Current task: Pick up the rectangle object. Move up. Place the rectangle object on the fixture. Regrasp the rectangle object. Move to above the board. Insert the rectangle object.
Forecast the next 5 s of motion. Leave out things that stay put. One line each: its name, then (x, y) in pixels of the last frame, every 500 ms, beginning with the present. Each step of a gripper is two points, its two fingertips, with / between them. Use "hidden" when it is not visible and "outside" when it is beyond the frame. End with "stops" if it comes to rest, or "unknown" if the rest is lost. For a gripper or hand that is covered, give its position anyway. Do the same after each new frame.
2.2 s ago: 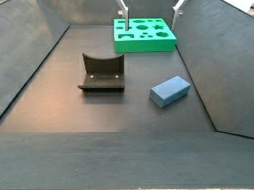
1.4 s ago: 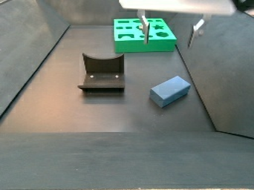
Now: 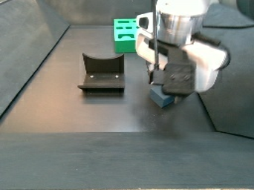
blue rectangular block: (170, 91) (170, 91) (169, 89) (170, 83) (171, 78) (171, 72) (173, 61) (175, 45) (178, 29) (167, 19) (147, 12)
gripper: (152, 84)/(175, 100) (152, 88)/(173, 105) (155, 92)/(164, 99) (155, 91)/(163, 99) (155, 86)/(164, 94) (157, 76)/(166, 83) (158, 66)/(168, 73) (161, 52)/(172, 58) (164, 36)/(176, 42) (151, 24)/(164, 29) (136, 20)/(151, 23)

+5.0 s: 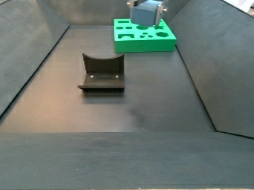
blue rectangular block: (147, 12) (135, 12) (122, 14) (107, 16) (100, 28) (102, 53) (103, 65) (102, 67) stops
gripper: (136, 20)/(151, 23) (127, 19)/(142, 20) (114, 25)/(130, 25) (99, 25)/(115, 25) (94, 35)/(109, 34) (96, 61)/(110, 60) (96, 78)/(108, 78) (88, 77)/(116, 77) (84, 61)/(114, 61) (81, 41)/(113, 42) (83, 7)/(116, 6)

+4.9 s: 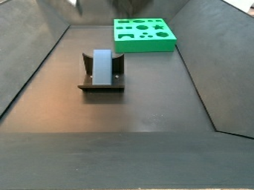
gripper: (82, 14)/(115, 13) (84, 6)/(116, 4) (83, 8)/(117, 6) (84, 7)/(118, 6) (84, 6)/(119, 5) (85, 6)/(121, 3) (84, 5)/(121, 2) (87, 25)/(121, 21) (90, 46)/(121, 43) (91, 61)/(120, 58) (91, 65)/(119, 62)

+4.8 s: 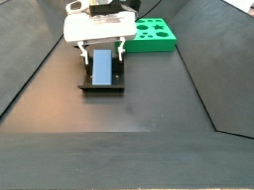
blue rectangular block: (102, 67) (104, 64) (101, 43) hidden hidden hidden hidden hidden hidden hidden hidden
gripper: (91, 65)/(119, 62) (98, 62)/(111, 61) (95, 40)/(109, 39) (91, 15)/(108, 15) outside outside outside outside outside outside outside

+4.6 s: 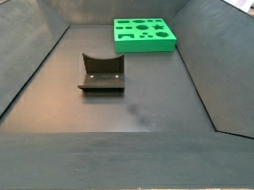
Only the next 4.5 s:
blue rectangular block: hidden hidden hidden (129, 1) (128, 3) (127, 5) (127, 7) (126, 9) (124, 9) (125, 11)
gripper: outside outside outside outside outside (120, 2)/(129, 3) (122, 3)/(130, 3) (122, 5)/(130, 5) (119, 4)/(128, 5) (120, 6)/(128, 6)

